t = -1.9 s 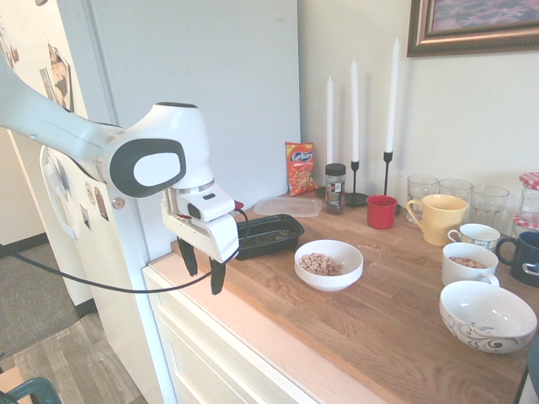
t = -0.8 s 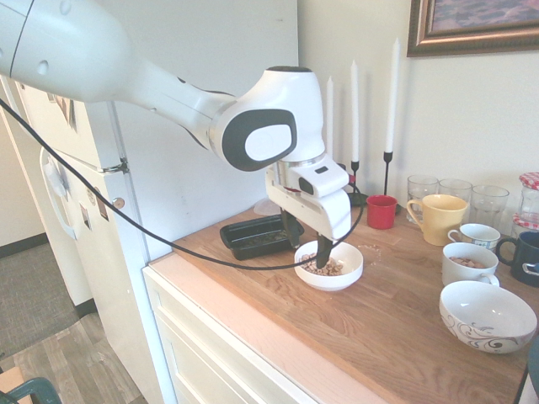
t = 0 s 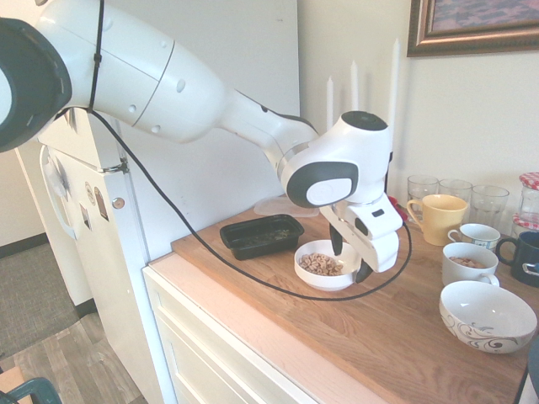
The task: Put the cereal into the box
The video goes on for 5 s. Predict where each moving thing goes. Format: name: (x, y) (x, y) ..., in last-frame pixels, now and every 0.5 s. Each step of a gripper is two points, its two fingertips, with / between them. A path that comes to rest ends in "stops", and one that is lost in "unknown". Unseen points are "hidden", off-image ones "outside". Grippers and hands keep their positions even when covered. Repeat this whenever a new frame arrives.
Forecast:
white bowl: (328, 265) (328, 265) (328, 264) (327, 256) (328, 252) (320, 239) (312, 226) (297, 200) (272, 194) (266, 196) (267, 201)
cereal: (321, 265) (321, 265) (321, 264) (323, 256) (324, 251) hidden hidden hidden hidden hidden hidden
gripper: (361, 279)/(339, 254) (363, 286)/(343, 260) (361, 285)/(344, 262) (356, 282)/(347, 269) (351, 273)/(348, 269) (349, 262)/(348, 260) (338, 244)/(337, 242) (322, 204)/(321, 203) (300, 194)/(299, 193) (292, 197)/(290, 197) (287, 195)/(286, 195)

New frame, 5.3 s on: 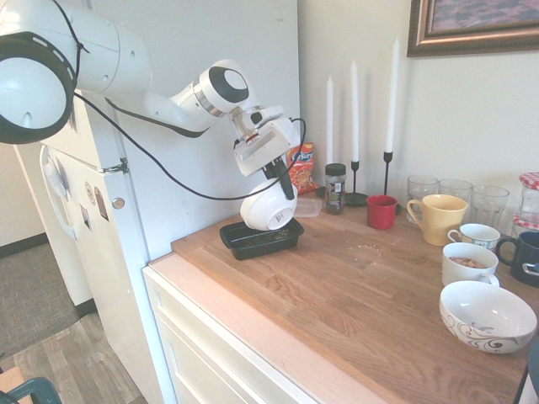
white bowl: (269, 205) (269, 205) (271, 201) (273, 196) (276, 194) (280, 193) (280, 184) (281, 172) (305, 192) (316, 219) (319, 242)
gripper: (291, 196)/(289, 197) (290, 192)/(288, 193) (288, 181)/(287, 183) (286, 174)/(285, 176) (289, 172)/(288, 174) (292, 170)/(291, 172) (292, 169)/(292, 171) (304, 150)/(303, 152) (326, 194)/(324, 194) (336, 235)/(335, 233) (341, 256)/(339, 253)

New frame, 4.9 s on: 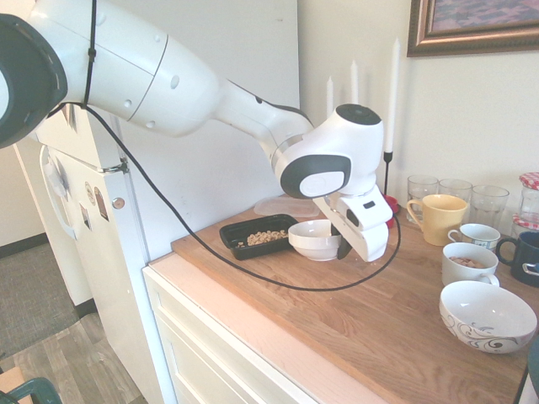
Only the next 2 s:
white bowl: (318, 240) (326, 252) (334, 259) stops
gripper: (341, 255)/(339, 253) (348, 272)/(347, 270) (355, 279)/(353, 276) (360, 282)/(356, 275) (373, 275)/(358, 260)

